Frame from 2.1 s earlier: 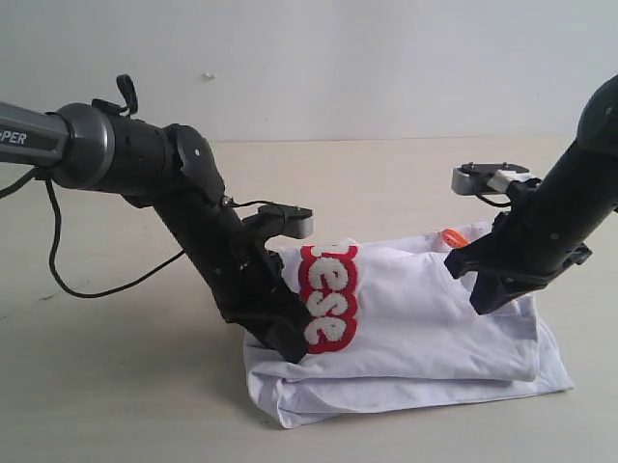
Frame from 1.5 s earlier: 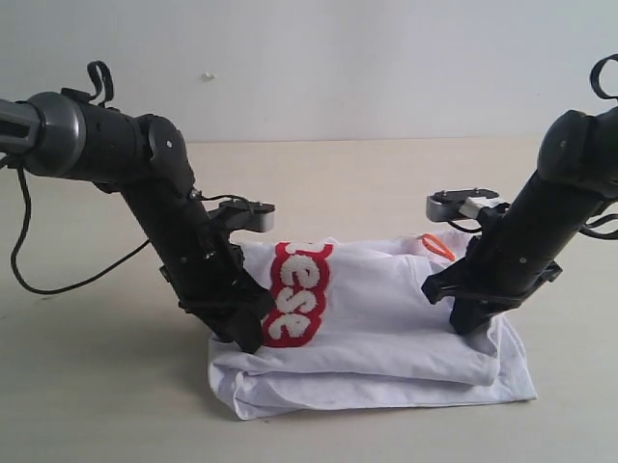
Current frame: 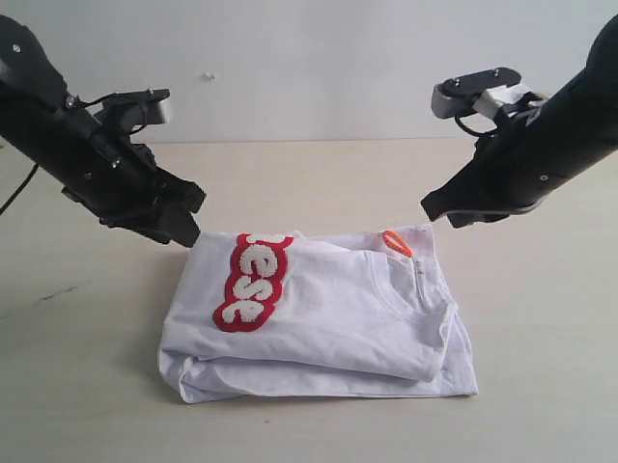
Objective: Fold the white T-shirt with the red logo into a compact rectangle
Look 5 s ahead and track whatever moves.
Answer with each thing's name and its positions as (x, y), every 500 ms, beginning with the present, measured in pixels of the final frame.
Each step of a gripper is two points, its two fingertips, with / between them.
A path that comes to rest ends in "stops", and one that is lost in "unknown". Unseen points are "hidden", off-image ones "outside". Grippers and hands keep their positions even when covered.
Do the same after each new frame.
robot's left gripper: (174, 238)/(200, 242) (127, 254)/(156, 256) (108, 235)/(141, 239) (60, 229)/(96, 231) (50, 219)/(85, 222) (49, 219)/(84, 221) outside outside outside outside outside
robot's right gripper: (452, 219)/(452, 219) (491, 205)/(492, 204) (521, 193)/(521, 193) (556, 176)/(557, 176) (568, 162)/(569, 162) stops

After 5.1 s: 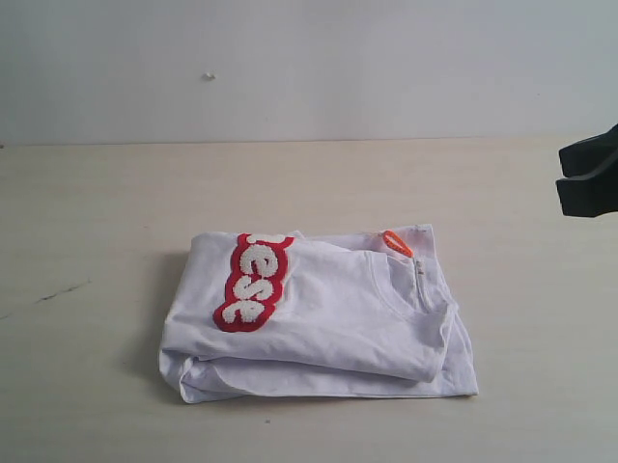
robot's right gripper: (566, 162)/(566, 162) (565, 162)/(566, 162) (565, 162)/(566, 162) outside outside outside outside outside outside outside outside

